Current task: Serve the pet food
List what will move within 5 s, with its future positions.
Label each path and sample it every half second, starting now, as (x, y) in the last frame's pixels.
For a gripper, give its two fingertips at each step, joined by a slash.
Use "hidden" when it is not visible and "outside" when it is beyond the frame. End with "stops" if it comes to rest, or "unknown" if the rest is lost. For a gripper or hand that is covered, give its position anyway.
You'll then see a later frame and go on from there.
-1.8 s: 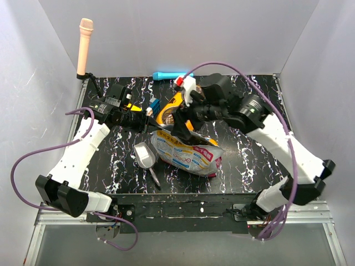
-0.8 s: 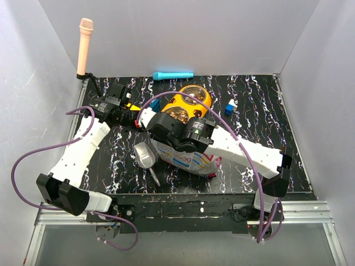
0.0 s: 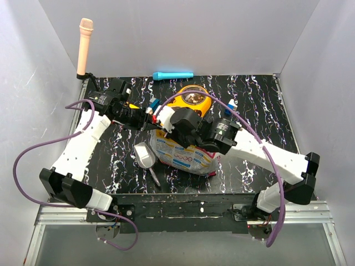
printed pet food bag: (185, 152) (183, 151) (187, 153) (191, 154) (192, 155) (193, 155) (193, 155) (193, 155) (192, 155) (192, 154) (194, 151)
robot's left gripper: (159, 128)/(160, 126) (156, 125)/(156, 124) (163, 135)/(168, 113) (176, 145)/(180, 125) (180, 134)/(180, 133) (179, 137)/(179, 136) (179, 137)/(179, 135) (180, 135)/(180, 134) (180, 135)/(180, 133) (180, 133)/(180, 132) (190, 134)/(193, 117)
robot's right gripper: (178, 134)/(178, 134) (184, 138)/(184, 138) (189, 144)/(189, 144) (189, 142)/(189, 142) (192, 140)/(192, 140) (200, 143)/(200, 143) (202, 143)/(202, 143) (207, 145)/(207, 145) (210, 145)/(211, 144) (214, 146)/(216, 144) (217, 144)/(217, 144)

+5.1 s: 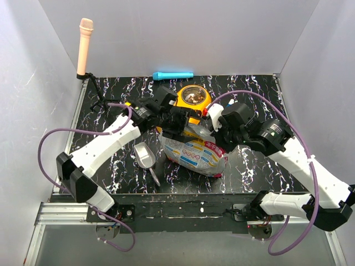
robot's left gripper: (197, 137)/(201, 121) (201, 129)/(202, 128) (201, 130)/(201, 129) (198, 131)/(201, 119) (190, 135)/(195, 115) (196, 131)/(197, 127) (196, 128)/(196, 127) (186, 126)/(187, 125) (187, 125)/(187, 124) (183, 132)/(186, 114) (177, 129)/(179, 121)
robot's right gripper: (218, 142)/(218, 142) (222, 139)/(222, 138) (204, 135)/(208, 130) (207, 136)/(208, 136) (207, 136)/(207, 136) (206, 134)/(206, 134) (207, 128)/(207, 128) (206, 131)/(206, 131) (197, 134)/(200, 129) (195, 132)/(195, 132) (195, 135)/(195, 135)

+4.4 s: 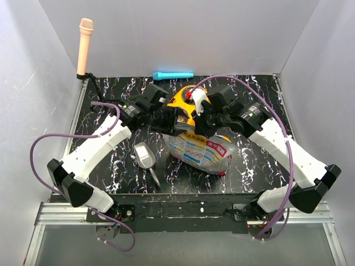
robot's left gripper: (185, 130)/(187, 118) (178, 130)/(180, 119) (177, 126)/(177, 124) (176, 125)/(177, 124) (176, 125)/(177, 124) (177, 125)/(177, 124) (178, 124)/(178, 123) (176, 125)/(179, 112) (195, 138)/(199, 125) (196, 134)/(197, 132) (201, 122)/(201, 121)
robot's right gripper: (196, 131)/(196, 131) (194, 135)/(194, 135) (195, 134)/(195, 134) (202, 137)/(202, 137) (206, 141)/(206, 141) (209, 143)/(210, 143) (215, 144)/(215, 144) (211, 147)/(215, 143) (208, 139)/(208, 139) (211, 134)/(211, 134) (203, 127)/(211, 125)

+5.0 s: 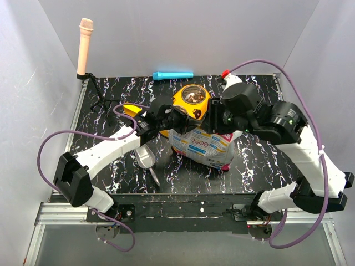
printed pet food bag: (203, 145) (199, 139) (198, 140) (197, 140) (197, 141) (198, 140) (207, 142) (208, 143) (209, 144) (209, 141) (210, 140)
robot's left gripper: (201, 121)/(201, 120) (196, 117)/(197, 116) (193, 118)/(193, 117) (193, 119)/(193, 118) (193, 121)/(193, 119) (172, 120)/(173, 110) (200, 117)/(209, 119) (200, 128)/(211, 139) (208, 127)/(214, 135) (212, 129)/(213, 130) (211, 127)/(212, 128)
robot's right gripper: (202, 126)/(211, 125) (205, 141)/(212, 152) (203, 125)/(208, 138) (201, 119)/(204, 129) (205, 124)/(205, 124) (210, 122)/(210, 122) (222, 125)/(222, 125) (223, 123)/(223, 123) (223, 123)/(223, 123) (224, 118)/(224, 118) (223, 116)/(223, 116)

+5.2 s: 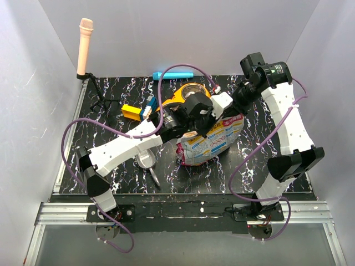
printed pet food bag: (210, 140) (209, 144) (209, 148) (209, 151) (208, 146) (209, 145) (212, 145) (211, 145) (210, 142) (209, 143) (209, 144)
robot's left gripper: (211, 127)/(212, 128) (213, 128)/(213, 129) (206, 140)/(207, 141) (205, 146)/(206, 147) (207, 131)/(208, 131) (212, 131)/(213, 132) (211, 130)/(212, 131) (209, 131)/(210, 131) (206, 125)/(207, 125) stops
robot's right gripper: (224, 116)/(224, 116) (228, 114)/(228, 114) (255, 97)/(255, 97) (247, 87)/(261, 100) (230, 120)/(242, 135) (216, 115)/(225, 132) (209, 106)/(218, 118) (223, 110)/(236, 118) (215, 117)/(223, 108) (213, 131)/(218, 120) (216, 127)/(216, 127)

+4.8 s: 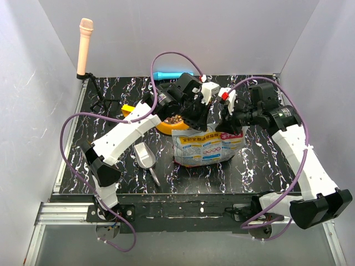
printed pet food bag: (207, 145) (211, 143) (214, 140) (214, 141) (211, 146) (199, 159) (198, 158) (196, 155) (195, 153) stops
robot's left gripper: (205, 128)/(206, 129) (186, 112)/(206, 106) (179, 127)/(189, 104) (192, 142)/(197, 120) (191, 132)/(191, 130) (179, 130)/(180, 128) (183, 124)/(184, 123) (181, 122)/(182, 120) (188, 129)/(192, 113) (190, 133)/(191, 126) (189, 124)/(190, 122)
robot's right gripper: (216, 128)/(216, 128) (219, 129)/(219, 129) (224, 126)/(224, 126) (223, 127)/(223, 127) (220, 133)/(220, 133) (210, 140)/(210, 140) (207, 138)/(208, 138) (203, 135)/(205, 133) (201, 135)/(201, 135) (202, 134)/(202, 134) (201, 131)/(201, 131)

